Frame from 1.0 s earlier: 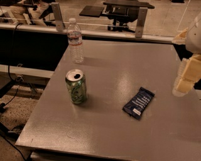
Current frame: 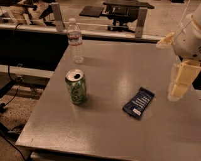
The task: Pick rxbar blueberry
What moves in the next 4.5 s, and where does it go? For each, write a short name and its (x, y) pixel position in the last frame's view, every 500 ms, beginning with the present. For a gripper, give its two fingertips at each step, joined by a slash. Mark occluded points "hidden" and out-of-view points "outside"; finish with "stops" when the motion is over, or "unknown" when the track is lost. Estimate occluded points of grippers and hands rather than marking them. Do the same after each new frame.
dark blue RXBAR blueberry bar: (139, 103) (139, 103) (139, 103) (139, 103) (139, 103) (138, 102) (139, 100) (141, 98) (143, 93) (143, 83)
robot gripper: (156, 46)/(172, 99) (137, 63)/(163, 116) (125, 73)/(157, 122) (117, 79)/(151, 124) (114, 83)/(150, 123) (122, 94)/(140, 114) (127, 95)/(139, 110) (129, 93)/(141, 108) (131, 87)/(142, 101) (131, 75)/(142, 90)

